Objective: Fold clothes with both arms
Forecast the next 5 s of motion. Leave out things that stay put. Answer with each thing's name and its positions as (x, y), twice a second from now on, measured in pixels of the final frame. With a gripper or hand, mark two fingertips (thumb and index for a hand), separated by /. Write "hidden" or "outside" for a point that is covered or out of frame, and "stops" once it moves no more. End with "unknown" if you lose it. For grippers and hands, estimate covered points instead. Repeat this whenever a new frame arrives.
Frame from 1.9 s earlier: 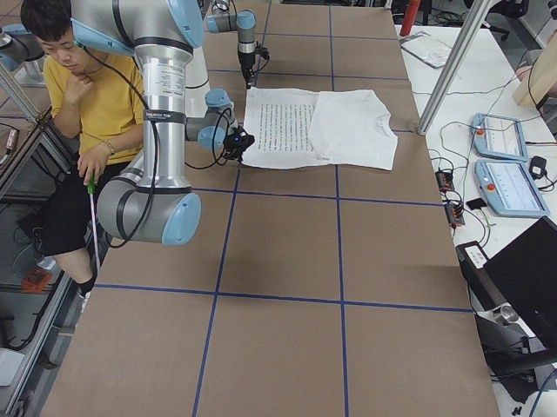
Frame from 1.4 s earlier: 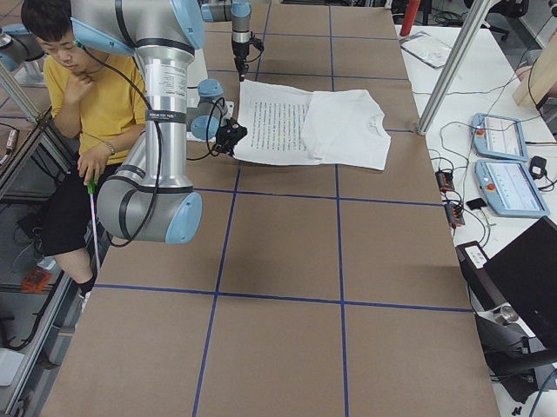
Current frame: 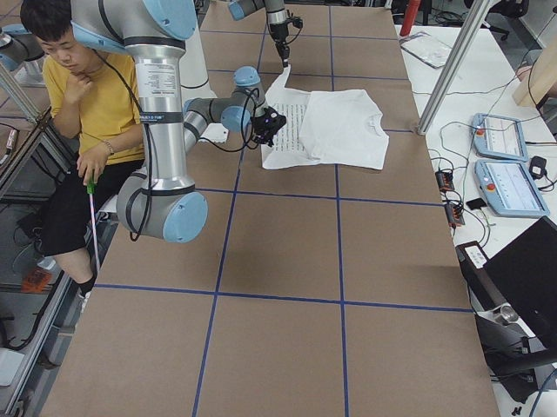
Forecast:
white T-shirt: (324, 127) (330, 127) (337, 127) (342, 127) (344, 128) stops
robot's left gripper: (285, 68)/(285, 68) (311, 67)/(311, 67) (331, 66)/(331, 66) (346, 69)/(346, 70) (353, 79)/(353, 79) (357, 81)/(357, 81) (360, 83)/(360, 83) (359, 83)/(359, 83) (359, 83)/(359, 84) (360, 82)/(361, 83) (363, 78)/(365, 79)
robot's right gripper: (270, 145)/(269, 146) (301, 143)/(300, 144) (325, 144)/(325, 144) (341, 149)/(340, 150) (356, 157)/(355, 158) (366, 160)/(366, 161) (368, 162)/(368, 163) (368, 163)/(368, 163) (370, 164)/(370, 165) (372, 164)/(370, 167) (377, 153)/(368, 162)

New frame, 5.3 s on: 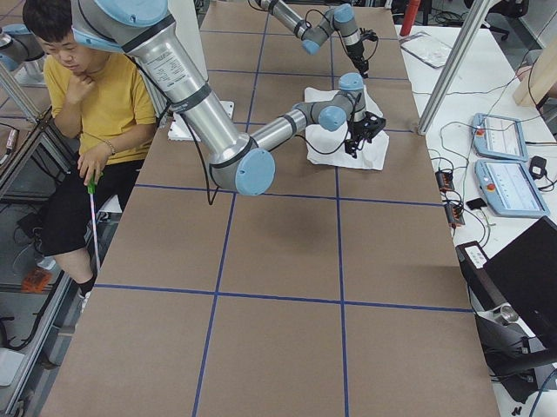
white T-shirt: (346, 128) (346, 128) (346, 128) (346, 128) (346, 128) (339, 131) (317, 141) (301, 145) (287, 148) (273, 151) (269, 152)
hand on the left: (96, 83)/(90, 76) (96, 83)/(90, 76) (96, 83)/(90, 76) (96, 83)/(90, 76) (97, 83)/(91, 76) (96, 82)/(90, 75) (96, 82)/(90, 75) (94, 78)/(91, 74) (91, 73)/(92, 74) (89, 68)/(94, 73) (86, 66)/(92, 74)
robot's left gripper: (364, 77)/(367, 78) (364, 75)/(366, 77) (363, 75)/(366, 77) (363, 75)/(366, 77) (363, 75)/(366, 77) (363, 75)/(366, 76) (360, 74)/(362, 75) (334, 76)/(337, 76) (305, 92)/(308, 93) (289, 100)/(293, 102) (277, 105)/(282, 107)
robot's right gripper: (367, 143)/(353, 157) (333, 142)/(318, 155) (319, 147)/(304, 160) (315, 152)/(301, 163) (309, 161)/(308, 162) (304, 160)/(304, 160) (264, 157)/(263, 157) (220, 155)/(220, 155) (203, 156)/(203, 157) stops

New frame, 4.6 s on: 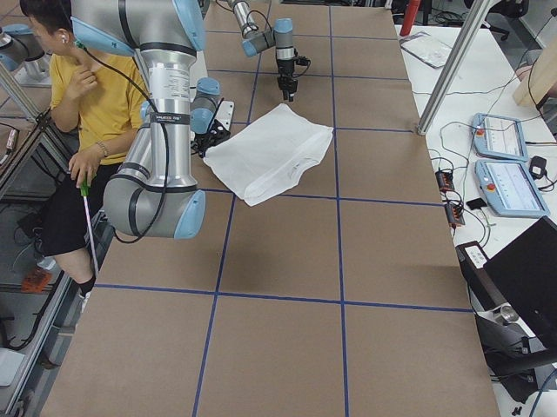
white T-shirt: (269, 152) (269, 152) (270, 153) (270, 153) (269, 152) (268, 152) (268, 152) (269, 153) (271, 152) (292, 142) (310, 133)
hand on the left: (88, 66)/(94, 73) (85, 67)/(91, 74) (82, 67)/(88, 75) (81, 69)/(86, 76) (87, 74)/(87, 79) (93, 78)/(88, 81) (89, 104)/(87, 111) (82, 135)/(85, 147) (76, 164)/(84, 180) stops
robot's left gripper: (285, 101)/(290, 103) (276, 106)/(281, 108) (277, 108)/(280, 109) (284, 105)/(284, 106) (291, 102)/(291, 102) (286, 101)/(291, 103) (279, 105)/(284, 108) (280, 108)/(283, 109) (286, 107)/(287, 107) (326, 103)/(326, 103) (355, 106)/(356, 106)
robot's right gripper: (203, 157)/(202, 157) (204, 157)/(203, 157) (204, 156)/(204, 156) (205, 155)/(204, 155) (205, 155)/(204, 155) (211, 151)/(206, 154) (241, 141)/(223, 150) (251, 142)/(233, 151) (252, 140)/(234, 150) (254, 140)/(236, 150) (261, 134)/(243, 144)

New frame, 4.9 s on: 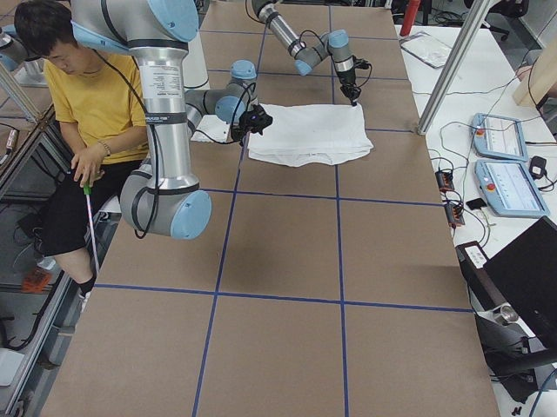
robot's left gripper: (353, 106)/(353, 106) (357, 103)/(362, 104) (352, 94)/(357, 96) (351, 91)/(356, 93) (350, 89)/(356, 90) (349, 86)/(355, 87) (346, 81)/(352, 82) (344, 78)/(349, 78) stops
robot's right gripper: (259, 136)/(241, 146) (268, 127)/(252, 138) (258, 134)/(249, 147) (258, 141)/(253, 153) (262, 144)/(259, 156) (263, 158)/(259, 170) (264, 146)/(252, 158) (264, 137)/(247, 146) (268, 141)/(251, 149) (266, 145)/(251, 153) (263, 148)/(251, 154)

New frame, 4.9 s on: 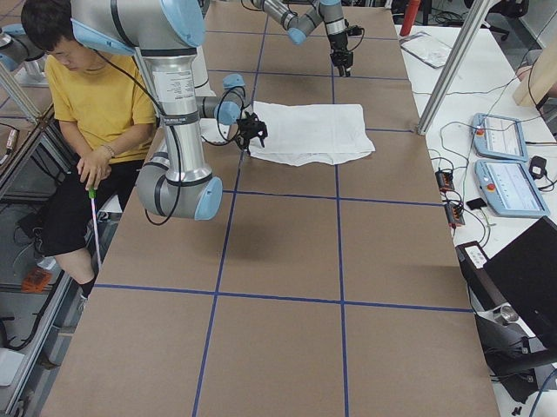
hand on the left: (79, 172)/(89, 183) (78, 172)/(88, 184) (76, 173)/(87, 184) (75, 173)/(87, 184) (75, 173)/(87, 184) (74, 172)/(86, 184) (71, 171)/(83, 184) (85, 172)/(91, 185) (99, 173)/(99, 187) stops
hand on the right: (81, 178)/(87, 189) (79, 179)/(85, 190) (77, 179)/(84, 191) (76, 180)/(83, 192) (76, 180)/(83, 192) (74, 179)/(81, 192) (71, 177)/(77, 190) (83, 178)/(89, 192) (95, 179)/(102, 193) (93, 178)/(99, 191) (88, 176)/(92, 188)
robot's left gripper: (343, 77)/(349, 77) (342, 76)/(348, 77) (342, 76)/(348, 77) (342, 76)/(348, 77) (342, 76)/(348, 77) (342, 76)/(348, 76) (321, 80)/(327, 80) (280, 95)/(286, 95) (259, 103)/(265, 105) (253, 105)/(259, 107) (255, 106)/(256, 106)

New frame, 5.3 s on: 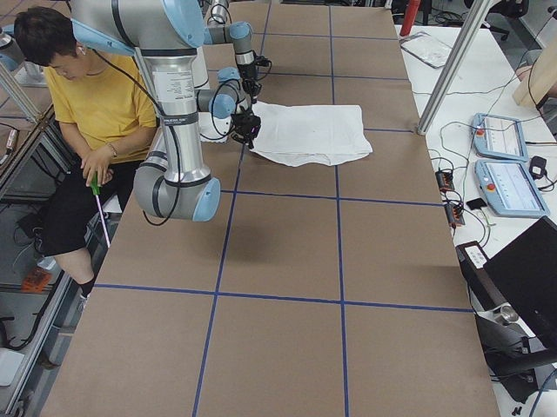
white T-shirt: (308, 133) (307, 132) (306, 132) (306, 131) (311, 132) (316, 132) (320, 132) stops
robot's left gripper: (255, 103)/(255, 103) (244, 90)/(244, 90) (255, 83)/(255, 83) (283, 83)/(283, 83) (305, 87)/(305, 87) (320, 94)/(321, 94) (333, 94)/(333, 94) (338, 93)/(338, 93) (346, 94)/(349, 95) (349, 85)/(360, 87) (343, 66)/(347, 70)
robot's right gripper: (252, 148)/(251, 148) (242, 137)/(241, 138) (252, 127)/(251, 128) (281, 128)/(280, 128) (308, 137)/(307, 137) (327, 142)/(326, 142) (338, 139)/(338, 140) (345, 139)/(344, 140) (357, 141)/(348, 149) (366, 140)/(353, 153) (366, 157)/(356, 173)

